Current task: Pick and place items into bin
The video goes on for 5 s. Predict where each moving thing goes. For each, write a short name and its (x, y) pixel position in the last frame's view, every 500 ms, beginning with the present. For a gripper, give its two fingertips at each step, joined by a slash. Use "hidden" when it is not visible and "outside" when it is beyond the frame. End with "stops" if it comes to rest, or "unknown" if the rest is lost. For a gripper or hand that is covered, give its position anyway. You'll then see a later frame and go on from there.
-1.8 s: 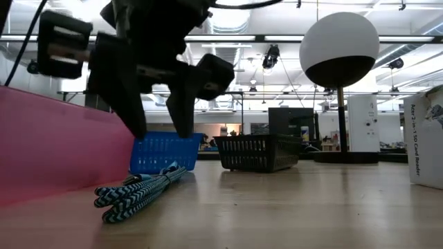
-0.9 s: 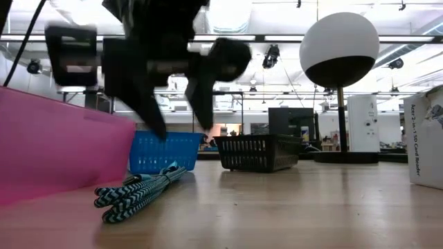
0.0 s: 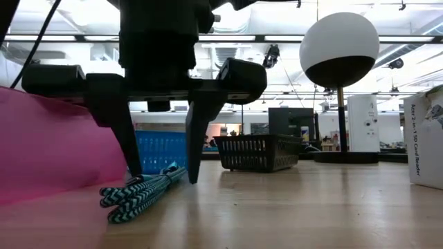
teal and black braided cable bundle: (145, 192) (210, 178) (232, 50) (82, 52) hidden hidden hidden hidden hidden hidden hidden
pink plastic bin: (55, 144) (62, 143) stops
robot's left gripper: (183, 187)/(137, 193) (195, 174)/(192, 175) (223, 61)/(221, 61) (85, 49)/(84, 48) (19, 93)/(8, 89) (68, 71)/(47, 54) (79, 64)/(61, 46) stops
robot's right gripper: outside outside outside outside outside outside outside/(378, 5) (399, 61)/(431, 69) (414, 83)/outside (417, 102)/outside (413, 116)/(430, 119)

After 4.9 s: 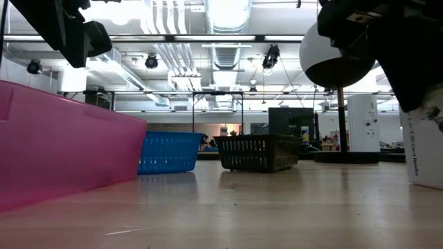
white card reader box: (431, 138) hidden hidden hidden hidden hidden (173, 2) (157, 58) (149, 111) (158, 147) hidden
robot's left gripper: (78, 64)/(60, 46) (91, 54)/(72, 36) outside outside outside outside outside (142, 55)/(140, 55) (143, 100)/(141, 101) (158, 104)/(149, 110) (173, 73)/(157, 84)
robot's right gripper: (414, 113)/(434, 115) (395, 106)/(396, 107) outside outside outside outside outside outside outside outside outside

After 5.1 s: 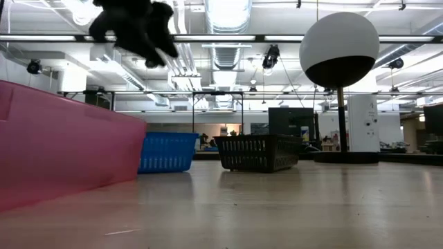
white card reader box: hidden hidden hidden hidden hidden (299, 6) (280, 13) (276, 15) (277, 16) (236, 50) (180, 89)
robot's left gripper: (177, 58)/(165, 65) (175, 21)/(170, 17) (176, 29)/(171, 27) (179, 28)/(175, 26) (179, 28)/(175, 25) outside (226, 9)/outside (258, 18)/outside (256, 5)/outside (223, 32)/(221, 31) (173, 68)/(171, 69)

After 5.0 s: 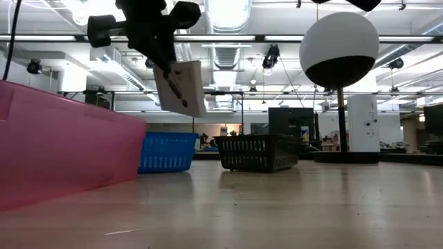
white card reader box: (180, 89) (161, 111) hidden hidden hidden hidden hidden hidden hidden hidden hidden
robot's left gripper: (173, 68)/(171, 69) (156, 88)/(154, 89) (168, 90)/(154, 94) (168, 91)/(150, 94) outside (135, 17)/(134, 17) (113, 27)/(113, 27) (112, 25)/(112, 25) (113, 28)/(113, 28) (114, 47)/(114, 47) (113, 68)/(113, 68)
robot's right gripper: outside outside/(321, 12) (331, 14)/(331, 28) (330, 15)/(330, 28) (307, 15)/(310, 25) (310, 25)/(313, 34) outside outside (325, 29)/(325, 29) (352, 51)/(352, 51) (352, 53)/(352, 53)

